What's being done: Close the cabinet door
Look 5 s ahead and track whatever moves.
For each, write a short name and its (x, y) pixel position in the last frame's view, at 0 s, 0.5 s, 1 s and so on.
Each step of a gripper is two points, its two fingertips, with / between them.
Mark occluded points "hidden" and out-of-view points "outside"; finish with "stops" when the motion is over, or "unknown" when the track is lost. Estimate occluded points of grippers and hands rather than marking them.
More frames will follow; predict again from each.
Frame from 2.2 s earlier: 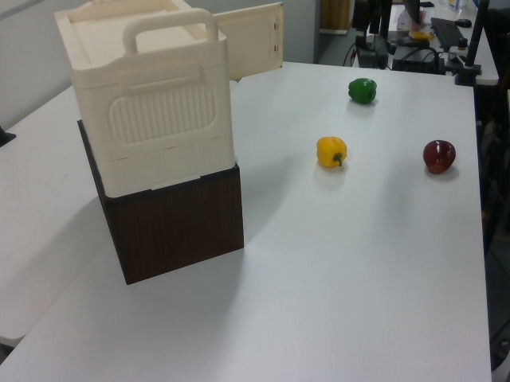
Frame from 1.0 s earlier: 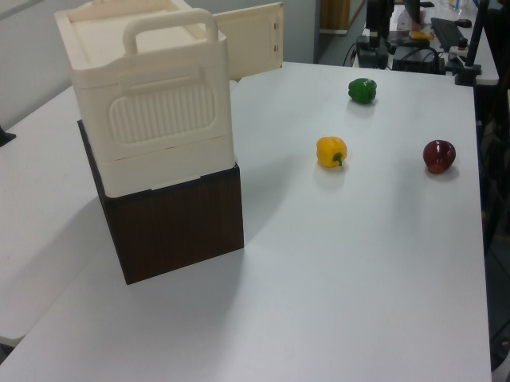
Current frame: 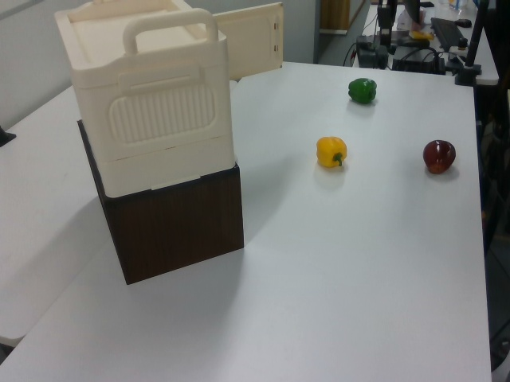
cream plastic cabinet door: (234, 45) (234, 45) (234, 45) (234, 45) (234, 45) (234, 45) (234, 45) (236, 47) (239, 50) (241, 54) (240, 60)
gripper: (387, 47)/(387, 47) (374, 37)/(374, 37) (347, 24)/(347, 24) (316, 9)/(316, 9) outside outside outside (267, 0)/(267, 0) (272, 21)/(272, 21) (288, 25)/(288, 25) (278, 43)/(278, 43)

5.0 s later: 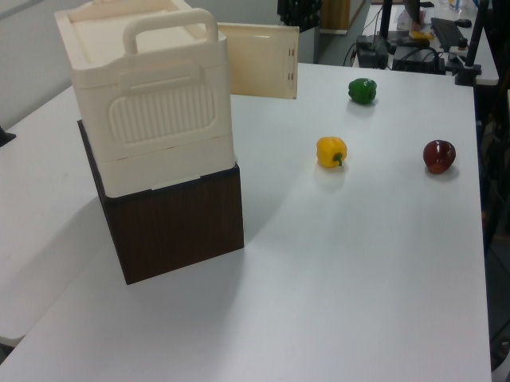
cream plastic cabinet door: (240, 60) (236, 65) (227, 69) (211, 75) (202, 77) stops
gripper: (278, 43)/(277, 43) (254, 53)/(253, 53) (236, 67)/(236, 67) (219, 82)/(219, 82) (210, 93)/(209, 93) (208, 93)/(208, 92) (228, 91)/(228, 91) (308, 88)/(307, 88) (352, 66)/(348, 68) (370, 46)/(356, 58) (373, 42)/(360, 53)

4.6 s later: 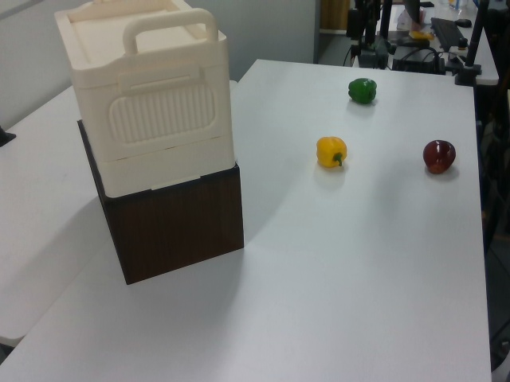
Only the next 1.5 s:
gripper: (370, 45)/(357, 57) (377, 42)/(364, 53) (390, 51)/(380, 62) (396, 50)/(385, 60)

